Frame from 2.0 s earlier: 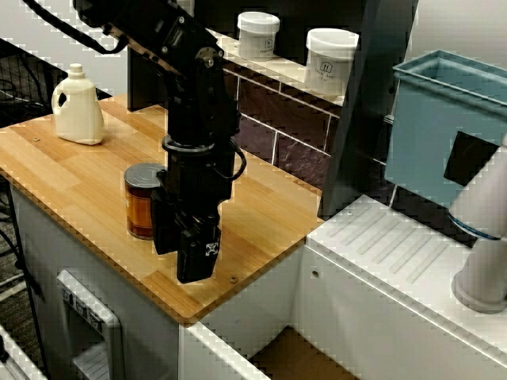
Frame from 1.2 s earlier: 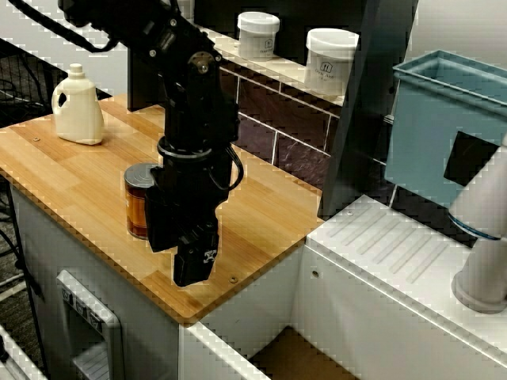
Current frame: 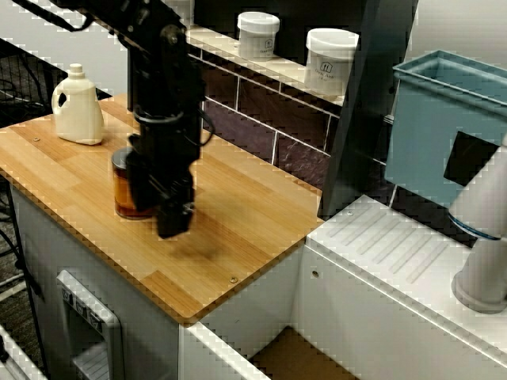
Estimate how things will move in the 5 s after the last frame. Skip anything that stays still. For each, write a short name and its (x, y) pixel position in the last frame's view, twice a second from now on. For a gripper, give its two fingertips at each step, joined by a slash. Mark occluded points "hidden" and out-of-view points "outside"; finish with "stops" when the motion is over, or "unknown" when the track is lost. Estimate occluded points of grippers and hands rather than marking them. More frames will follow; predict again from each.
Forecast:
orange can of beans: (134, 183) (120, 166) (119, 162) (118, 158) (126, 154) (155, 152) (175, 152) (175, 152) (175, 152) (178, 154) (194, 163)
black robot gripper: (144, 205)/(172, 233) (109, 173)/(134, 193) (95, 170)/(119, 189) (81, 167)/(105, 185) (86, 158)/(111, 173) (121, 149)/(147, 162) (133, 146)/(154, 159) (119, 140)/(129, 153) (135, 125)/(127, 137) (146, 132)/(134, 142) (169, 149)/(154, 160)

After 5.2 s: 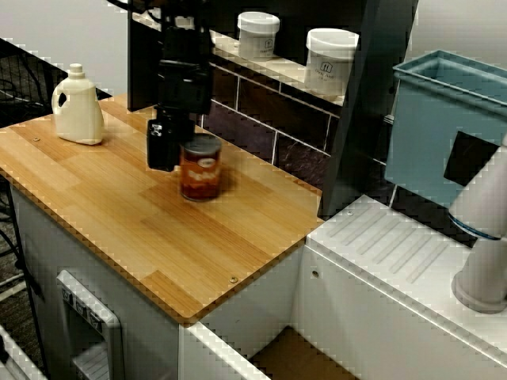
orange can of beans: (200, 167) (229, 181) (234, 184) (238, 186) (240, 187) (242, 189) (245, 196) stops
black robot gripper: (178, 155)/(162, 168) (196, 179)/(176, 187) (199, 165)/(179, 173) (202, 151)/(182, 160) (214, 154)/(195, 165) (225, 166)/(208, 179) (215, 184)/(196, 196) (194, 170)/(183, 180) (195, 158)/(197, 169) (215, 149)/(232, 160) (239, 140)/(266, 150)

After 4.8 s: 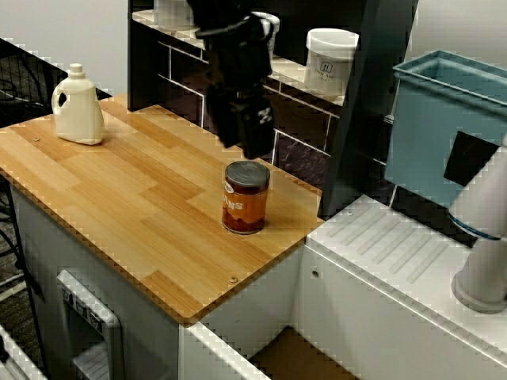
orange can of beans: (246, 197) (246, 197) (246, 197) (246, 197) (222, 203) (192, 210) (170, 215) stops
black robot gripper: (232, 143)/(258, 154) (248, 139)/(276, 150) (260, 155)/(290, 167) (263, 164)/(295, 178) (234, 169)/(264, 184) (198, 173)/(226, 190) (158, 177)/(182, 195) (141, 170)/(162, 183) (149, 163)/(168, 174) (177, 186)/(193, 201) (206, 234)/(222, 258)

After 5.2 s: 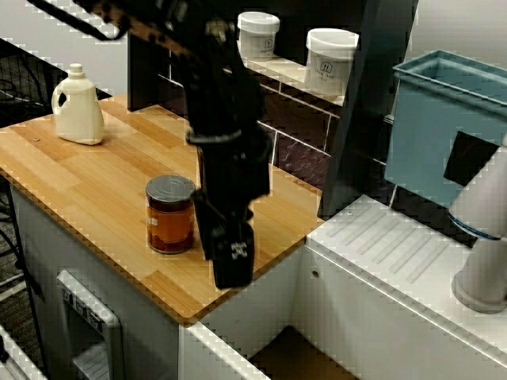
orange can of beans: (170, 215) (170, 215) (163, 211) (146, 192) (128, 174) (118, 163) (115, 158) (117, 157) stops
black robot gripper: (218, 255)/(234, 284) (220, 268)/(237, 298) (195, 253)/(213, 279) (173, 227)/(192, 250) (152, 202)/(170, 221) (144, 189)/(161, 205) (138, 191)/(153, 207) (118, 177)/(134, 190) (95, 144)/(113, 152) (77, 124)/(101, 130) (68, 107)/(92, 110)

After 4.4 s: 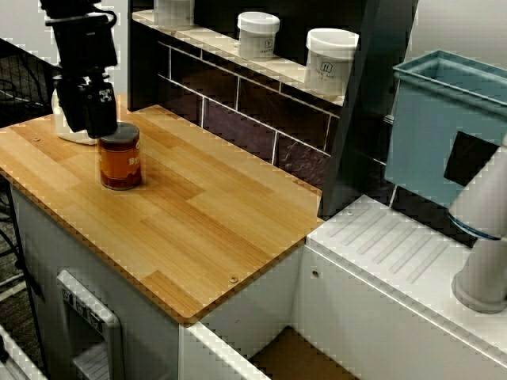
orange can of beans: (120, 156) (120, 156) (120, 156) (120, 156) (120, 156) (139, 169) (165, 183) (181, 189) (188, 192) (188, 192) (194, 192)
black robot gripper: (79, 127)/(102, 135) (70, 111)/(94, 114) (64, 106)/(89, 108) (65, 119)/(89, 126) (71, 135)/(96, 142) (87, 156)/(111, 163) (106, 173)/(131, 182) (115, 186)/(141, 195) (117, 196)/(143, 205) (127, 212)/(150, 226) (149, 215)/(173, 231)

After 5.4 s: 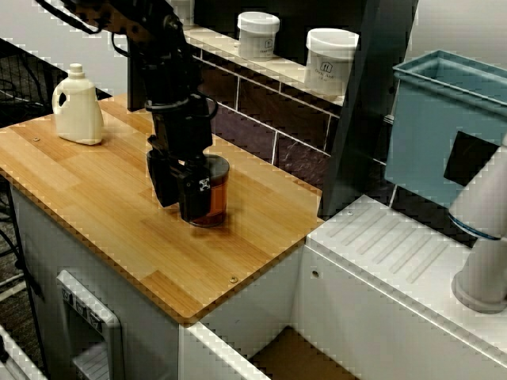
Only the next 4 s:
orange can of beans: (207, 191) (217, 186) (217, 186) (217, 186) (217, 186) (217, 186) (219, 186) (219, 186) (210, 190)
black robot gripper: (170, 201)/(196, 216) (179, 193)/(205, 205) (161, 182)/(187, 191) (152, 171)/(178, 178) (177, 157)/(204, 163) (203, 143)/(231, 148) (229, 157)/(258, 163) (232, 163)/(264, 172) (212, 184)/(248, 196)

